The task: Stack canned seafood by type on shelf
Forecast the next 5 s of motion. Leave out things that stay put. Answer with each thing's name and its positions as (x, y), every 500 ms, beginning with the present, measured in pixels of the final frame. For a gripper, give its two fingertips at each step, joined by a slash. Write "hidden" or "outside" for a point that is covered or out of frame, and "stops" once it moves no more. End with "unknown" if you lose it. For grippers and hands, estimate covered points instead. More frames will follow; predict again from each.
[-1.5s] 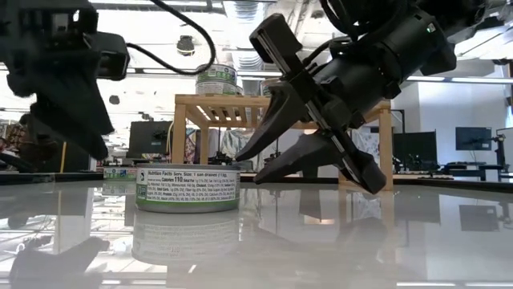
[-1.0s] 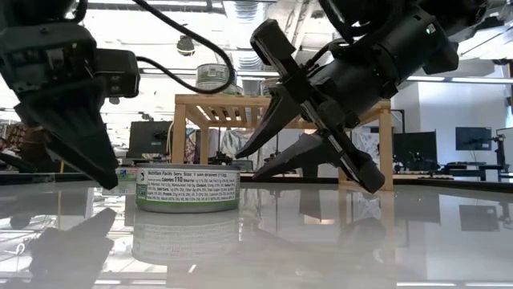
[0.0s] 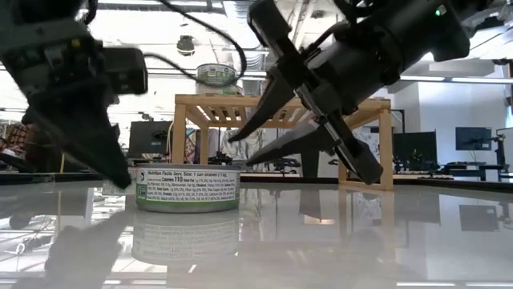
green and white tuna can: (188, 188) (182, 188) (177, 188) (172, 188) (171, 188) stops
left gripper: (125, 188)/(127, 173) (123, 193)/(126, 178) (122, 198)/(125, 183) (118, 201)/(122, 186) (105, 197)/(114, 178) (92, 193)/(105, 171) (85, 191)/(103, 163) (83, 189)/(111, 148) (87, 184)/(115, 140) (110, 181)/(139, 129) (110, 181)/(137, 129)
right gripper: (228, 140)/(246, 164) (222, 150)/(239, 173) (215, 159)/(232, 182) (209, 167)/(227, 189) (211, 167)/(226, 184) (212, 167)/(225, 180) (213, 167)/(224, 177) (216, 168)/(222, 174) (216, 168)/(222, 174) (215, 169)/(222, 176) (222, 178)/(229, 186)

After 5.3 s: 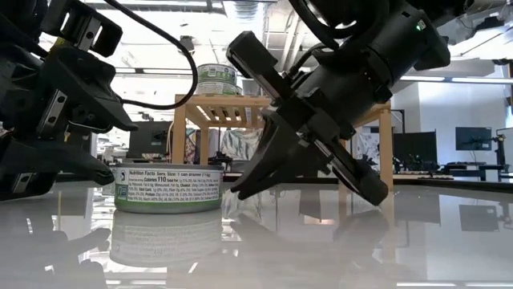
green and white tuna can: (168, 189) (168, 189) (168, 189) (168, 189) (162, 189) (154, 189) (152, 189) stops
left gripper: (110, 181)/(136, 128) (110, 180)/(135, 128) (112, 179)/(137, 128) (117, 178)/(142, 128) (118, 176)/(143, 129) (109, 180)/(135, 132) (101, 188)/(126, 136) (101, 187)/(128, 134) (104, 186)/(135, 129) (107, 185)/(142, 125) (106, 189)/(144, 127)
right gripper: (232, 190)/(240, 198) (226, 160)/(244, 178) (215, 143)/(242, 171) (206, 154)/(230, 182) (203, 166)/(218, 189) (194, 166)/(210, 189) (194, 166)/(209, 189) stops

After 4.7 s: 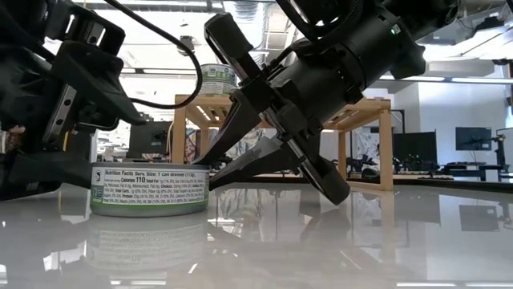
green and white tuna can: (149, 189) (149, 189) (148, 189) (148, 189) (148, 169) (148, 169) (149, 168) (150, 167) (154, 170) (164, 172) (174, 171)
left gripper: (108, 185)/(144, 123) (104, 193)/(144, 129) (100, 201)/(144, 136) (103, 197)/(147, 136) (107, 201)/(151, 140) (108, 201)/(154, 137) (111, 200)/(154, 137) (118, 195)/(150, 141) (128, 180)/(153, 143) (139, 170)/(161, 143) (150, 167)/(170, 143)
right gripper: (192, 166)/(207, 189) (191, 166)/(206, 189) (191, 166)/(205, 189) (191, 166)/(205, 189) (202, 167)/(208, 177) (202, 167)/(208, 177) (202, 167)/(208, 177) (202, 167)/(208, 177) (202, 160)/(208, 169) (282, 133)/(291, 146) (416, 96)/(429, 118)

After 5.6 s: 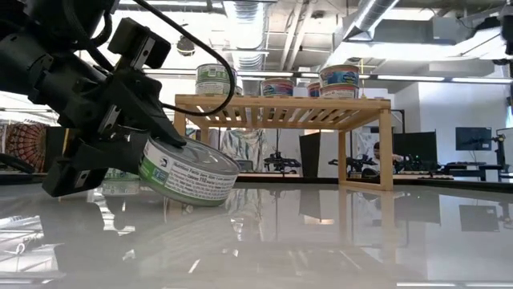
green and white tuna can: (189, 170) (205, 144) (253, 64) (220, 18) (195, 14) (207, 8) (220, 2) (224, 0) stops
left gripper: (166, 167)/(185, 144) (178, 151)/(196, 117) (225, 89)/(220, 34) (201, 41)/(200, 0) (182, 38)/(181, 0) (195, 28)/(193, 0) (208, 18)/(205, 0) (213, 14)/(210, 0) (212, 13)/(210, 0) (213, 19)/(211, 0) (215, 28)/(213, 0)
right gripper: outside outside outside outside (340, 64)/(382, 108) (299, 37)/(325, 72) (258, 11)/(269, 37) (240, 0)/(244, 13) (239, 0)/(243, 9) (239, 0)/(244, 11) (240, 0)/(245, 13)

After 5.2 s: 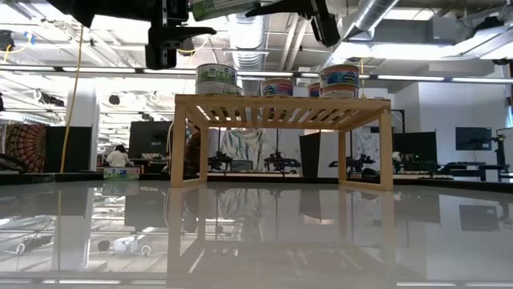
green and white tuna can: (225, 2) (277, 15) (318, 34) (302, 61) (282, 72) (275, 77) (276, 77) (275, 81) (273, 84) (273, 85) (276, 87)
left gripper: (216, 31)/(213, 0) (177, 39)/(177, 0) (147, 48)/(151, 3) (150, 56)/(156, 11) (147, 54)/(151, 9) (143, 53)/(144, 7) (138, 56)/(139, 10) stops
right gripper: (240, 0)/(245, 14) (294, 0)/(298, 24) (333, 10)/(339, 40) (309, 43)/(318, 64) (287, 57)/(295, 77) (280, 62)/(288, 81) (280, 63)/(289, 82) (282, 67)/(290, 86) (284, 70)/(291, 88) (282, 68)/(294, 88) (275, 51)/(289, 74)

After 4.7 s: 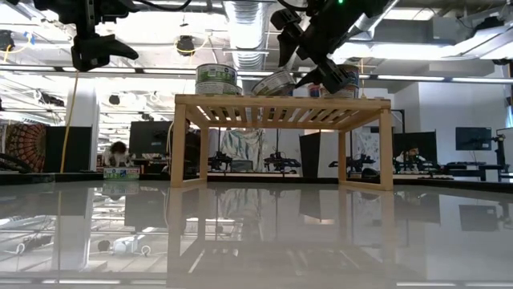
left gripper: (138, 56)/(139, 10) (137, 56)/(139, 9) (136, 56)/(139, 9) (136, 56)/(139, 9) (139, 59)/(144, 14) (141, 61)/(147, 17) (141, 62)/(147, 18) (142, 64)/(150, 21) (143, 69)/(157, 28) (135, 104)/(160, 71) (130, 117)/(140, 104)
right gripper: (280, 67)/(295, 88) (272, 41)/(285, 66) (258, 14)/(274, 43) (272, 2)/(289, 25) (272, 41)/(298, 49) (272, 75)/(299, 77) (276, 66)/(300, 72) (278, 34)/(301, 47) outside outside outside

